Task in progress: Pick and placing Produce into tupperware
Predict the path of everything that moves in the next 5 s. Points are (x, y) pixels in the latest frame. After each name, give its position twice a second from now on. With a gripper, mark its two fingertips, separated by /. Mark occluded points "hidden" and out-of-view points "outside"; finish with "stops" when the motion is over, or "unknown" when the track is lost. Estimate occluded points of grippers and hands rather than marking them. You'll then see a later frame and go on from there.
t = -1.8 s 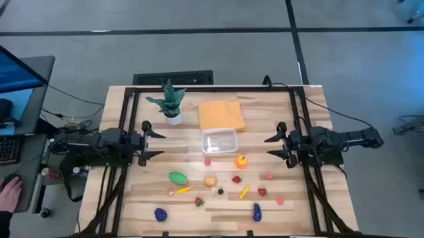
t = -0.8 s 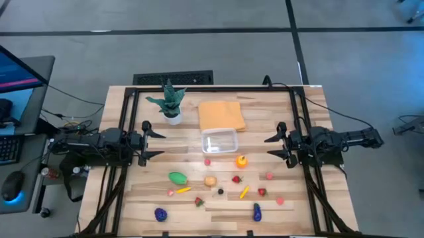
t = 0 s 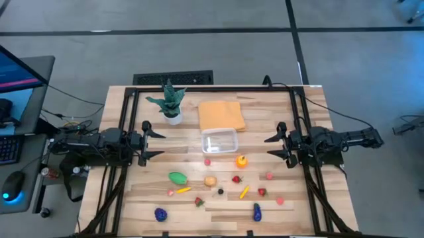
robot's left gripper: (166, 138)/(165, 151) (166, 138)/(165, 151) (166, 138)/(165, 151) (166, 139)/(164, 149) (164, 130)/(162, 136) (164, 137)/(159, 141) (166, 137)/(163, 141) (167, 138)/(165, 142) (167, 143)/(164, 143) (167, 149)/(161, 152) (177, 161)/(175, 171)
robot's right gripper: (266, 151)/(264, 142) (266, 151)/(264, 142) (266, 151)/(264, 142) (266, 151)/(264, 142) (272, 144)/(267, 138) (272, 134)/(267, 131) (269, 146)/(265, 147) (264, 145)/(260, 140) (257, 160)/(253, 157) (244, 172)/(243, 165) (254, 166)/(255, 158)

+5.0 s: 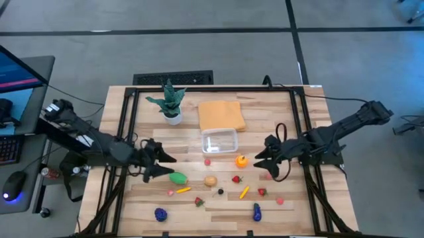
robot's right gripper: (254, 166)/(255, 158) (245, 165)/(248, 157) (238, 163)/(243, 156) (237, 164)/(243, 158) (241, 162)/(249, 154) (238, 162)/(246, 153) (235, 164)/(244, 155) stops

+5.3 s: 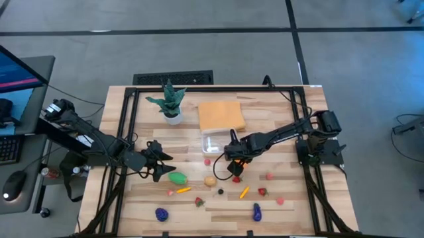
orange toy bell pepper: (241, 162) (241, 162) (241, 162) (241, 162) (241, 162) (241, 161) (241, 161) (241, 161) (240, 160) (238, 158) (234, 153)

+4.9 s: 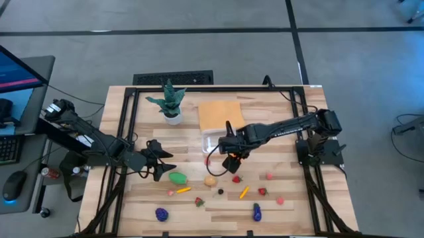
orange toy bell pepper: (235, 154) (227, 147) (220, 141) (212, 134) (209, 141) stops
robot's right gripper: (233, 162)/(239, 154) (222, 157)/(228, 150) (216, 145)/(221, 138) (210, 139)/(215, 132) (207, 147)/(212, 139) (208, 144)/(213, 137) (209, 140)/(216, 133) (209, 140)/(216, 134) (208, 141)/(216, 133) (210, 144)/(218, 135) (234, 142)/(241, 131)

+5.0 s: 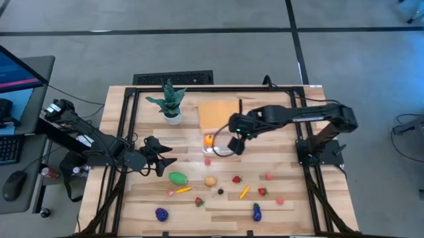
green toy vegetable: (178, 178) (178, 178) (178, 178) (178, 178) (178, 177) (179, 176) (179, 176) (182, 174) (186, 171) (193, 158) (203, 139)
robot's left gripper: (173, 149)/(177, 159) (172, 165)/(172, 177) (175, 163)/(174, 175) (179, 172)/(176, 184) (180, 171)/(178, 183) (184, 171)/(182, 183) (183, 172)/(182, 181) (183, 171)/(182, 182) (190, 169)/(188, 179) (195, 156)/(194, 166) (207, 134)/(208, 144)
robot's right gripper: (234, 142)/(241, 131) (261, 143)/(268, 130) (269, 153)/(276, 139) (273, 163)/(282, 151) stops

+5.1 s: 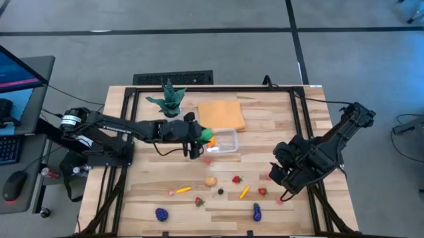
green toy vegetable: (205, 136) (208, 131) (215, 131) (228, 138) (227, 137) (226, 139) stops
robot's left gripper: (209, 130)/(211, 140) (211, 126)/(214, 136) (220, 127)/(223, 136) (230, 135)/(233, 144) (227, 135)/(231, 142) (226, 133)/(231, 142) (236, 135)/(238, 146) (226, 134)/(224, 147) (207, 122)/(207, 136) (204, 118)/(204, 131) (203, 115)/(205, 129)
robot's right gripper: (271, 162)/(279, 150) (269, 160)/(278, 147) (268, 158)/(277, 146) (267, 159)/(276, 147) (267, 159)/(276, 147) (266, 160)/(275, 148) (274, 172)/(281, 159) (281, 185)/(289, 176) (274, 180)/(281, 172) (273, 183)/(280, 174) (276, 187)/(284, 180)

